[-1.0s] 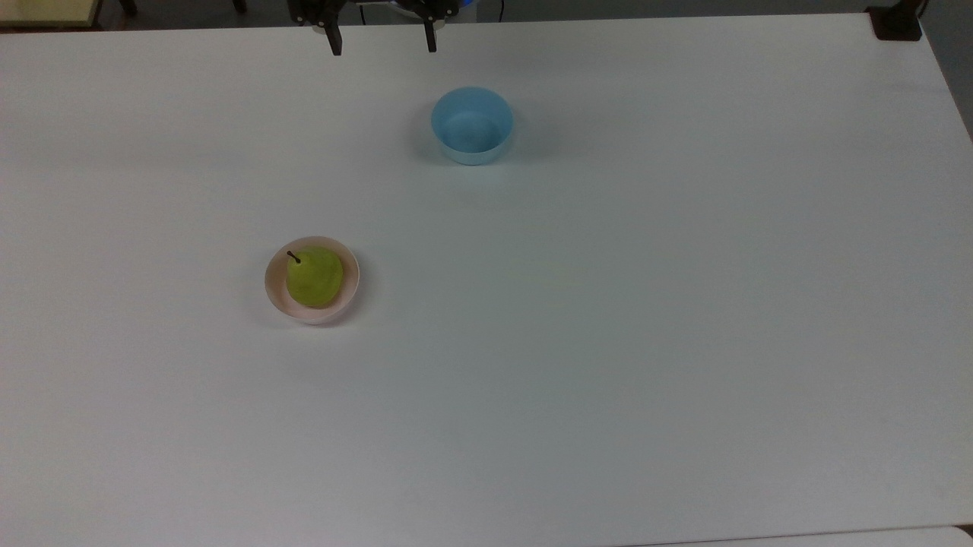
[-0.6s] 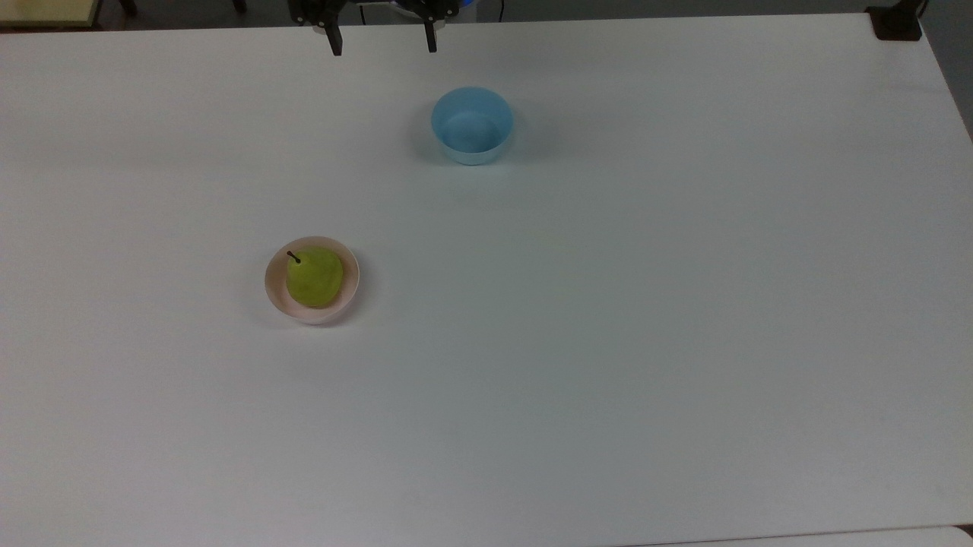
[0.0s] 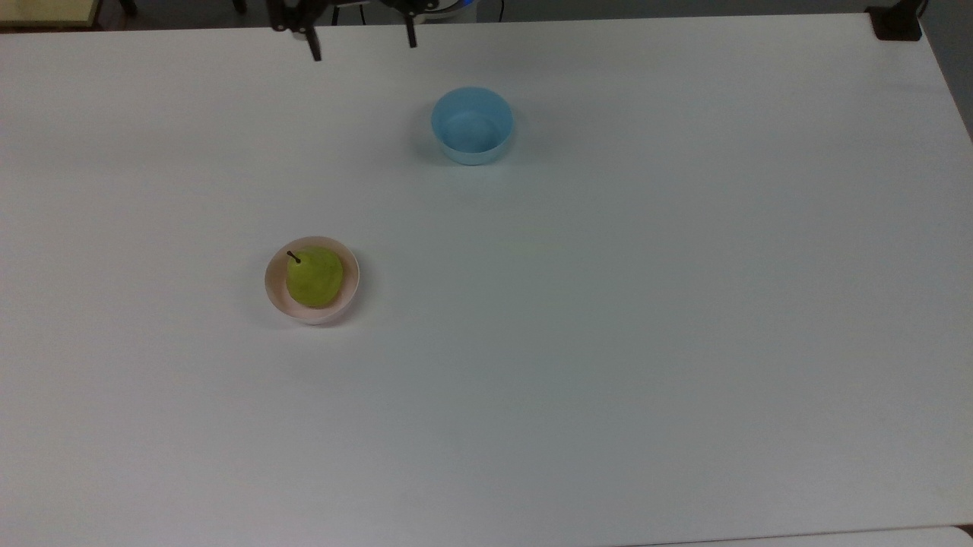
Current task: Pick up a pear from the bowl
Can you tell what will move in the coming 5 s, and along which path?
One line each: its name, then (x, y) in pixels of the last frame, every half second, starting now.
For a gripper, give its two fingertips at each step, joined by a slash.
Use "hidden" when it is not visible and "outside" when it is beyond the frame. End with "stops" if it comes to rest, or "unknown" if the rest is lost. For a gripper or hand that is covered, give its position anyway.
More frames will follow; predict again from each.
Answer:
green pear: (315, 277) (315, 277) (315, 277) (315, 277) (315, 277) (314, 277) (313, 278) (310, 276) (299, 256) (284, 221) (219, 206)
gripper: (318, 57)/(403, 44) (250, 111)/(335, 97) (256, 187)/(337, 187) (282, 230)/(355, 238) (283, 250)/(351, 261) (280, 269)/(345, 280) (286, 281)/(326, 288) (286, 281)/(326, 288) (274, 264)/(317, 271) (255, 218)/(302, 226) (190, 206)/(237, 210)

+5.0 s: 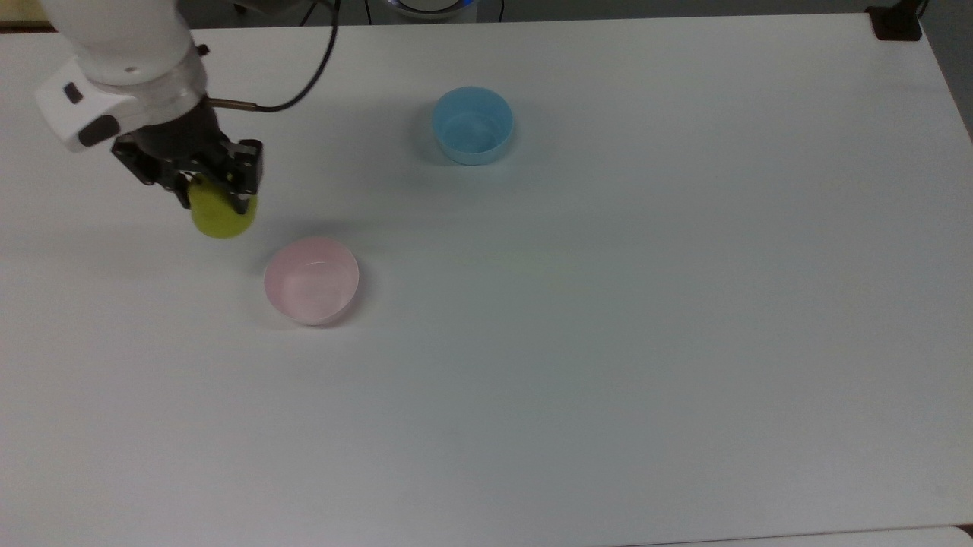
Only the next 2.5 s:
green pear: (222, 205) (148, 230) (140, 261) (141, 278) stops
gripper: (194, 207)/(241, 211) (120, 225)/(168, 227) (109, 270)/(152, 274) (114, 281)/(158, 286) (88, 270)/(159, 278) (170, 148)/(255, 153)

